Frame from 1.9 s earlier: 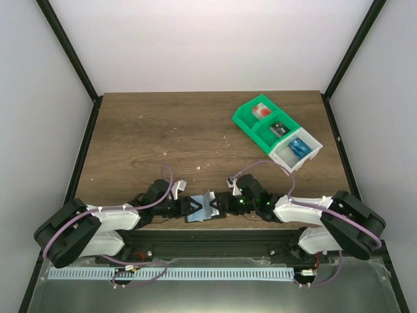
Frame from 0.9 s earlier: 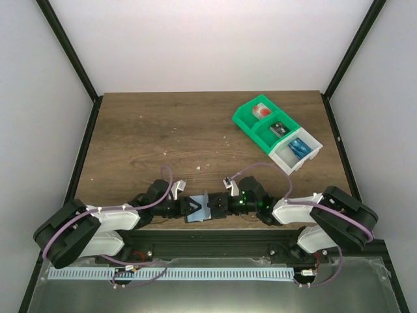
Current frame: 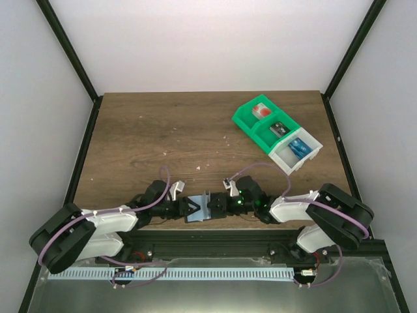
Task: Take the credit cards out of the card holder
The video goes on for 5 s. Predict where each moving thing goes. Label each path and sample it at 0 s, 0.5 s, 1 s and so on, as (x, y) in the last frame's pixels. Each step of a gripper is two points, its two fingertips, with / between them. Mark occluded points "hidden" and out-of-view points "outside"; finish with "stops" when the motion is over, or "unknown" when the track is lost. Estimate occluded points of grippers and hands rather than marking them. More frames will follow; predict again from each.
black credit card: hidden (202, 206) (201, 206) (199, 206) (201, 203) (210, 194) (210, 191) (207, 190) stops
robot's left gripper: (194, 210)/(200, 207) (196, 201)/(202, 198) (194, 195)/(197, 194) (192, 207)/(192, 207) (192, 207)/(192, 207) (194, 186)/(197, 187) (192, 183)/(196, 195) (197, 193)/(200, 206) (198, 194)/(200, 207) (200, 198)/(200, 198) (200, 192)/(200, 192)
robot's right gripper: (207, 206)/(211, 207) (205, 207)/(210, 208) (215, 197)/(221, 198) (205, 208)/(210, 208) (205, 204)/(205, 204) (219, 191)/(219, 191) (216, 191)/(216, 191) (212, 190)/(212, 190) (207, 194)/(207, 194) (208, 194)/(208, 194) (216, 191)/(218, 200)

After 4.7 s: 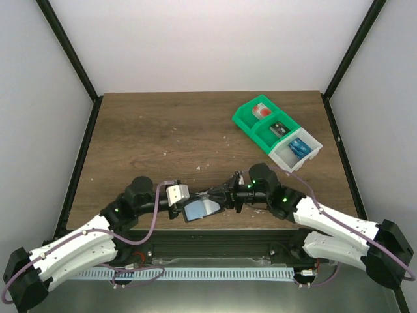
black credit card: (202, 194) (207, 190) (210, 184) (208, 182) (205, 180) (203, 177) (234, 155) (274, 128) (279, 129) stops
robot's left gripper: (200, 196)/(200, 196) (202, 187)/(202, 187) (202, 180)/(202, 180) (199, 179)/(199, 179) (196, 182)/(196, 182) (195, 184)/(193, 175) (183, 167)/(192, 164) (175, 168)/(194, 180) (172, 168)/(190, 182) stops
robot's right gripper: (208, 193)/(209, 197) (225, 191)/(226, 195) (226, 190)/(227, 192) (216, 184)/(217, 188) (212, 183)/(213, 186) (211, 183)/(211, 184) (240, 155)/(240, 155) (277, 132)/(277, 132) (284, 132)/(284, 132) (286, 128)/(286, 128) (288, 128)/(288, 128)

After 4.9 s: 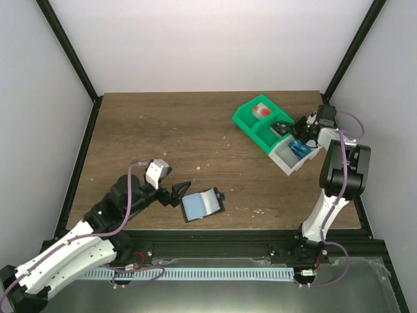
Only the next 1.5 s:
robot's left gripper: (172, 169)/(190, 183) (172, 169)/(190, 183) (169, 168)/(189, 179) (165, 164)/(185, 168)
robot's right gripper: (288, 128)/(288, 128) (288, 123)/(290, 127) (288, 119)/(291, 125) (259, 130)/(273, 142)

